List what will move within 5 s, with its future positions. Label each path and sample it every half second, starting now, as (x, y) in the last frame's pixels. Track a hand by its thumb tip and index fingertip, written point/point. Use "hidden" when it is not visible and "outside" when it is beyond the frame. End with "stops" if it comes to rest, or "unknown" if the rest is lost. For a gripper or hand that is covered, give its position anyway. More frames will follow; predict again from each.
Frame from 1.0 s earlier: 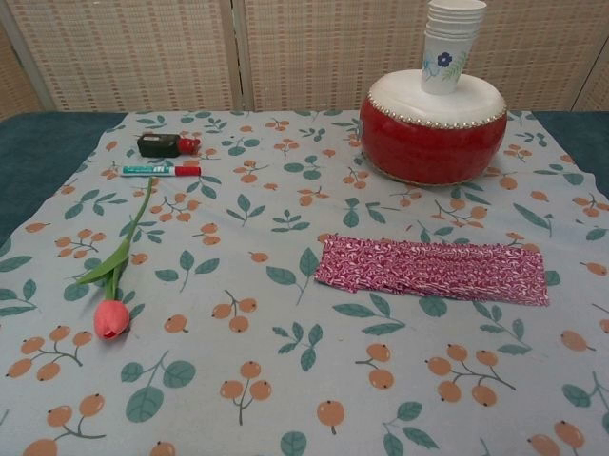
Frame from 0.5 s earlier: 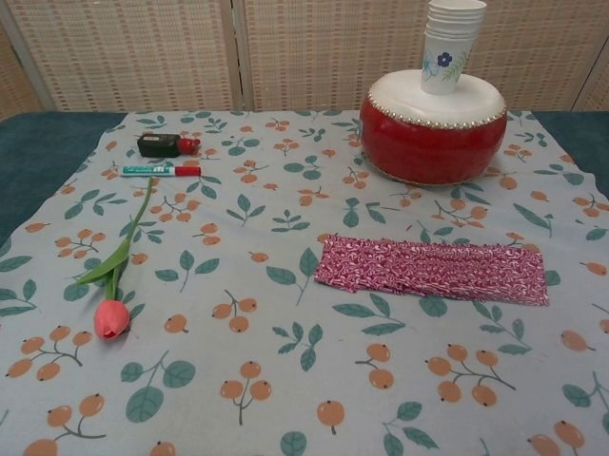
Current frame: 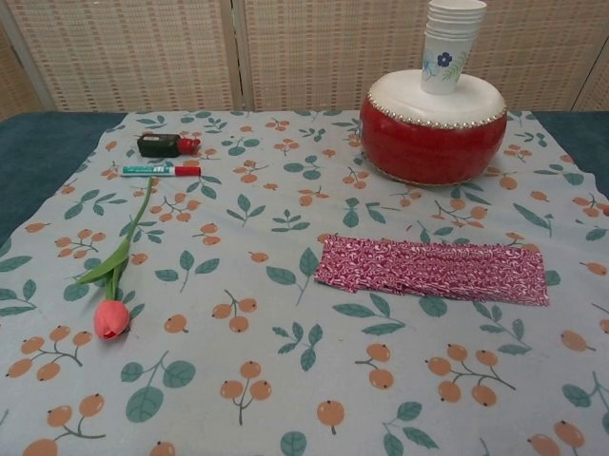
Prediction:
red patterned playing card: (521, 277) (521, 277) (521, 277) (546, 273) (602, 287) stops
red patterned playing card: (514, 274) (514, 274) (514, 274) (514, 274) (514, 274) (514, 274) (515, 271) (519, 263) (513, 263) (513, 263) (523, 260)
right robot hand: outside (606, 296)/(532, 252) (602, 313)/(527, 271) (607, 320)/(547, 276) outside (607, 292)/(558, 261) (606, 303)/(539, 280) (603, 299)/(545, 282) (606, 297)/(541, 278) (592, 292)/(518, 264) (595, 290)/(523, 262)

